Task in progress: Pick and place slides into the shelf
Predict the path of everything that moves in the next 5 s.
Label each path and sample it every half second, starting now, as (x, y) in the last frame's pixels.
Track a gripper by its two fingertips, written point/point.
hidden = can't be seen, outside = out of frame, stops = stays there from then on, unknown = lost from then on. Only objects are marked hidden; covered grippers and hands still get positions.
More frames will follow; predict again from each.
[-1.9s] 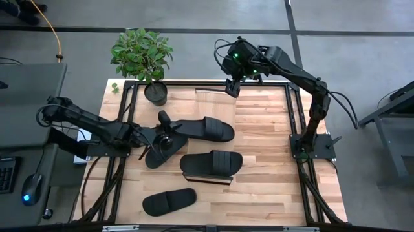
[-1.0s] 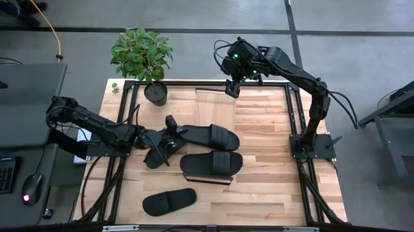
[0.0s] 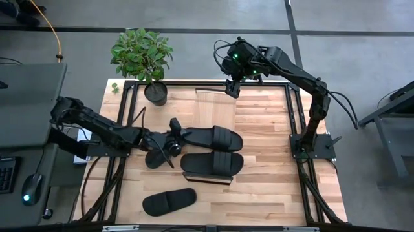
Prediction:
robot's left gripper: (192, 132)/(191, 134) (192, 133)/(191, 135) (193, 133)/(192, 137) (190, 135)/(188, 141) (185, 126)/(184, 132) (184, 134)/(184, 141) (181, 132)/(182, 139) (170, 129)/(173, 135) (159, 139)/(164, 147) (162, 143)/(164, 152) (166, 148)/(167, 159)
robot's right gripper: (222, 85)/(225, 76) (222, 85)/(225, 76) (222, 85)/(225, 76) (222, 85)/(225, 76) (222, 85)/(225, 76) (222, 85)/(225, 75) (221, 84)/(223, 74) (220, 85)/(222, 75) (219, 87)/(220, 77) (216, 94)/(217, 84) (211, 96)/(212, 87)

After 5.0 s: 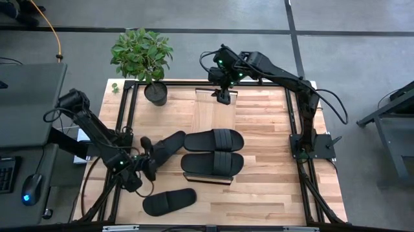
smaller black slide: (166, 150) (166, 150) (166, 150) (166, 150) (166, 150) (166, 149) (167, 147) (168, 146) (168, 144) (167, 138) (166, 132)
robot's left gripper: (166, 148)/(167, 159) (162, 162)/(164, 173) (150, 162)/(155, 168) (156, 167)/(160, 171) (153, 161)/(158, 166) (155, 157)/(160, 162) (157, 154)/(163, 158) (160, 151)/(165, 154) (163, 150)/(164, 151) (163, 148)/(164, 148) (161, 142)/(161, 142)
robot's right gripper: (211, 96)/(212, 87) (211, 99)/(212, 90) (209, 110)/(208, 100) (205, 118)/(204, 108) (205, 119)/(204, 109) (204, 118)/(202, 108) (204, 118)/(202, 108) (204, 120)/(202, 110) (205, 120)/(203, 110) (206, 119)/(205, 109) (198, 115)/(196, 105)

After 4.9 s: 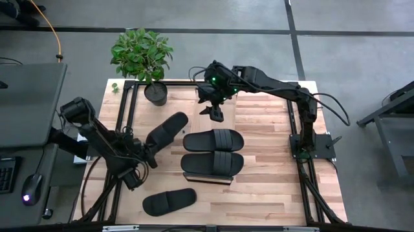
smaller black slide: (166, 132) (166, 129) (166, 126) (166, 124) (166, 124) (166, 124) (165, 123) (169, 109) (172, 96) (175, 88) (181, 79)
robot's left gripper: (162, 143)/(162, 143) (159, 138)/(159, 138) (160, 139)/(160, 139) (160, 139)/(160, 139) (160, 138)/(160, 138) (160, 138)/(160, 139) (159, 138)/(161, 140) (157, 134)/(162, 143) (156, 131)/(162, 141) (155, 111)/(163, 119) (156, 109)/(162, 116)
robot's right gripper: (200, 114)/(199, 105) (193, 119)/(191, 109) (192, 118)/(191, 108) (192, 109)/(192, 99) (186, 117)/(185, 107) (184, 113)/(183, 111) (184, 111)/(183, 109) (186, 104)/(186, 102) (190, 91)/(190, 89) (190, 83)/(190, 82) (199, 78)/(200, 78)

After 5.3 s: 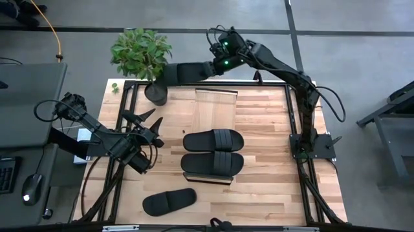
smaller black slide: (184, 73) (197, 70) (213, 66) (223, 71) (218, 82) (216, 99) (215, 108) (215, 113) (214, 117) stops
robot's right gripper: (199, 75)/(200, 74) (211, 73)/(212, 73) (230, 68)/(231, 68) (243, 75)/(244, 74) (237, 92)/(237, 91) (233, 108)/(233, 108) (232, 115)/(232, 115) (233, 117)/(233, 117) (231, 122)/(231, 122) (228, 124)/(229, 124) (228, 126)/(230, 125)

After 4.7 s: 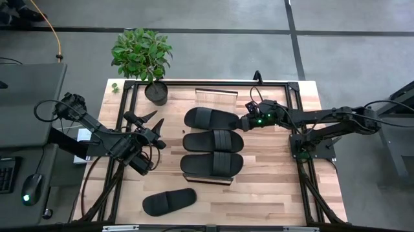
smaller black slide: (213, 119) (214, 118) (215, 117) (217, 116) (221, 113) (220, 113) stops
robot's right gripper: (228, 125)/(229, 125) (229, 127)/(231, 125) (229, 127)/(233, 126) (232, 126)/(235, 124) (239, 124)/(243, 122) (238, 123)/(241, 120) (236, 122)/(238, 118) (236, 122)/(239, 119) (237, 120)/(240, 117) (242, 109)/(245, 106) (230, 114)/(232, 111)

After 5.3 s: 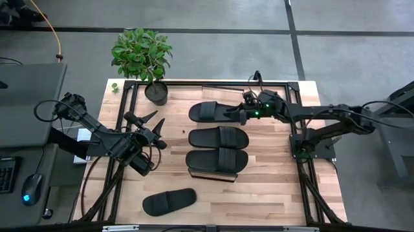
smaller black slide: (215, 112) (215, 112) (215, 112) (214, 116) (214, 116) (215, 117) (215, 117) (215, 118) (215, 119) stops
robot's left gripper: (158, 111)/(164, 117) (158, 111)/(164, 117) (158, 111)/(164, 117) (158, 111)/(165, 117) (158, 111)/(165, 117) (159, 111)/(165, 118) (158, 112)/(164, 118) (155, 121)/(160, 129) (157, 131)/(161, 139) (158, 140)/(161, 149) (160, 170)/(161, 179)
robot's right gripper: (224, 115)/(226, 111) (212, 113)/(217, 108) (205, 122)/(210, 117) (205, 127)/(210, 121) (209, 118)/(214, 113) (215, 111)/(219, 105) (214, 130)/(218, 123) (207, 163)/(209, 154) (199, 184)/(200, 175) (206, 176)/(207, 165) (215, 158)/(218, 148)

